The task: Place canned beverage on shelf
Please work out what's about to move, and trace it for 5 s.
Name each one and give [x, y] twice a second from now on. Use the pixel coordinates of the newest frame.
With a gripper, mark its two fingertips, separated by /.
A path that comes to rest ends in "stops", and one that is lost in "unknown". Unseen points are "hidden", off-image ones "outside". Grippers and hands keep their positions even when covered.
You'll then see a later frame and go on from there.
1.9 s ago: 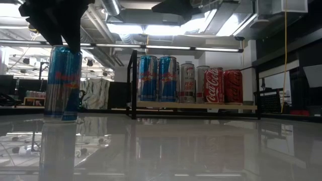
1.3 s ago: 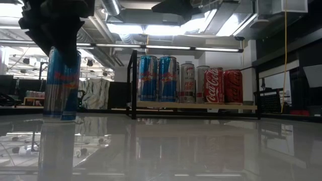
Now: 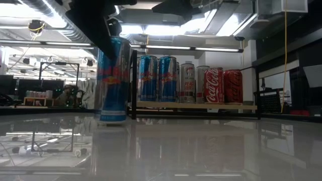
blue and silver Red Bull can: [113, 80] [113, 81] [113, 82] [113, 83] [113, 83] [113, 83] [113, 83] [112, 83] [112, 83] [127, 47] [169, 19]
robot's left gripper: [120, 62]/[113, 57] [121, 62]/[113, 56] [122, 51]/[113, 41] [99, 16]/outside [96, 1]/outside [97, 2]/outside [97, 2]/outside outside outside [95, 17]/[87, 0] [89, 27]/[81, 12]
robot's right gripper: outside/[152, 10] outside/[152, 10] outside/[152, 9] outside/[135, 9] [113, 27]/[127, 47] [106, 27]/[120, 49] [104, 39]/[119, 58] [102, 53]/[116, 68] [105, 56]/[115, 66] [118, 21]/[124, 36] outside/[167, 3]

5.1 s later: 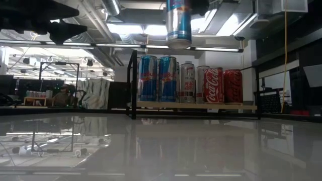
blue and silver Red Bull can: [179, 14] [194, 28] [195, 45] [191, 61] [189, 70] [187, 79] stops
robot's left gripper: [88, 28]/[79, 13] [83, 37]/[75, 25] [83, 39]/[78, 29] [83, 40]/[78, 29] [83, 41]/[80, 31] [83, 41]/[80, 31] [83, 42]/[80, 31] [83, 41]/[80, 31] [83, 41]/[80, 31] [80, 47]/[82, 40] [80, 47]/[82, 40]
robot's right gripper: outside/[173, 5] [196, 6]/[195, 17] [190, 28]/[190, 35] [184, 45]/[185, 51] [186, 58]/[187, 61] [183, 66]/[184, 70] [183, 66]/[184, 70] [182, 66]/[185, 71] [179, 49]/[182, 55] outside/[190, 7] outside

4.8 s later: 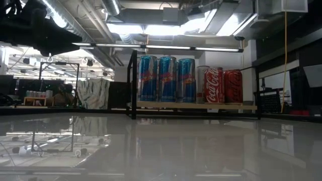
robot's right gripper: outside outside outside/[270, 12] outside/[269, 16] [280, 5]/[269, 24] outside/[279, 19] outside/[271, 21] [288, 27]/[259, 42] [274, 46]/[253, 57] [271, 51]/[252, 62] [271, 52]/[252, 63]

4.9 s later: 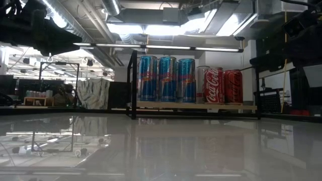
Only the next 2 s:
robot's right gripper: [271, 52]/[252, 63] [271, 52]/[252, 63] [272, 39]/[252, 52] stops

